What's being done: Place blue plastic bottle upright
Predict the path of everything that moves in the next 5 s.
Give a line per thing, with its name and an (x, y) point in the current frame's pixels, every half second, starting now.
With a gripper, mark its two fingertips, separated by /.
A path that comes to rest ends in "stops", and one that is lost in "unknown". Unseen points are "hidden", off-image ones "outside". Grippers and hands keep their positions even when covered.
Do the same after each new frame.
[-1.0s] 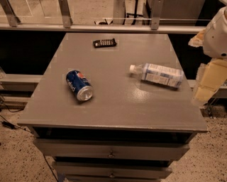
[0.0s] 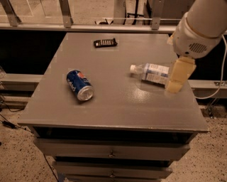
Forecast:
clear plastic bottle with blue label: (158, 75) (158, 75) (158, 75) (157, 72) (157, 69) (156, 65) (153, 58) (151, 51) (146, 45) (146, 44) (146, 48)
robot gripper with yellow fingers: (170, 95)/(168, 42) (149, 91)/(152, 55) (137, 90)/(142, 60) (138, 84)/(142, 60) (140, 78)/(142, 59) (140, 71)/(143, 56) (140, 61)/(143, 46) (140, 51)/(143, 37) (139, 42)/(143, 29) (142, 38)/(145, 27) (143, 42)/(145, 31)

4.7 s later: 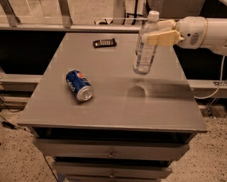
clear plastic bottle with blue label: (146, 44) (145, 50) (144, 54) (143, 56) (142, 58) (139, 61) (137, 65) stops
robot gripper with yellow fingers: (143, 38)/(145, 27) (143, 44)/(145, 33) (142, 49)/(144, 37) (140, 52)/(143, 40) (139, 56)/(142, 43) (136, 59)/(139, 46) (133, 63)/(136, 49) (132, 63)/(136, 50) (135, 67)/(137, 47) (141, 73)/(140, 41) (148, 75)/(144, 38)

